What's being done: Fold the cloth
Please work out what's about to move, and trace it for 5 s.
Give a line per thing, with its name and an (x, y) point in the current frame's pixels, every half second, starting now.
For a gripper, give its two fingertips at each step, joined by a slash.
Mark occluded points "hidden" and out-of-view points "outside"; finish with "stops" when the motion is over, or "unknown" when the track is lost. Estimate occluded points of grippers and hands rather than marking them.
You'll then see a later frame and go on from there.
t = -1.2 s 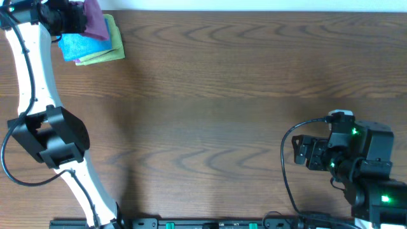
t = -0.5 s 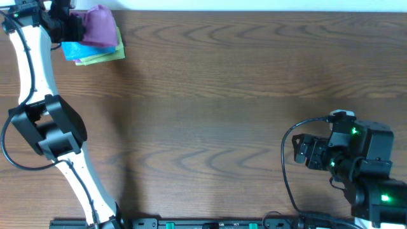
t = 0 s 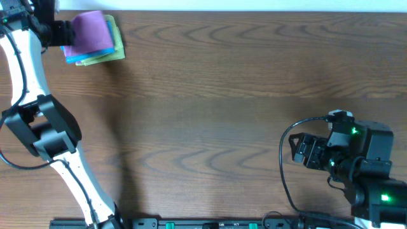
robot's left gripper: (55, 35)/(78, 35) (46, 37)/(69, 32) (75, 4)/(76, 4) (93, 12)/(93, 12) (91, 18)/(91, 18) (92, 21)/(92, 21) (96, 23)/(96, 23) (97, 21)/(98, 21) (85, 9)/(85, 9) (87, 25)/(88, 24) (102, 110)/(102, 110)
robot's right gripper: (291, 137)/(318, 142) (288, 136)/(314, 141) (291, 130)/(318, 135) (291, 130)/(320, 134) (292, 128)/(320, 133) (292, 126)/(319, 131) (292, 126)/(319, 131) (292, 126)/(319, 132) (292, 125)/(319, 131) (295, 133)/(321, 137) (299, 164)/(335, 160)

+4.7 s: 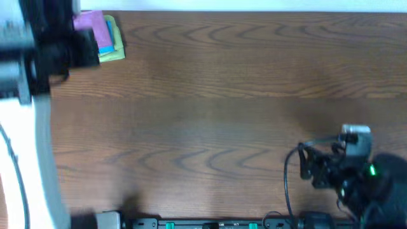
robot's left gripper: (93, 39)/(94, 39) (101, 143)/(107, 143) (90, 155)/(124, 148) (75, 142)/(111, 134) (97, 138)/(128, 133) stops
robot's right gripper: (300, 144)/(330, 145) (298, 162)/(338, 157) (299, 164)/(339, 159) (299, 164)/(339, 159) (299, 164)/(339, 159) (299, 164)/(339, 160) (299, 164)/(339, 159) (299, 164)/(340, 159) (294, 159)/(333, 150) (280, 161)/(312, 151) (277, 166)/(308, 156)

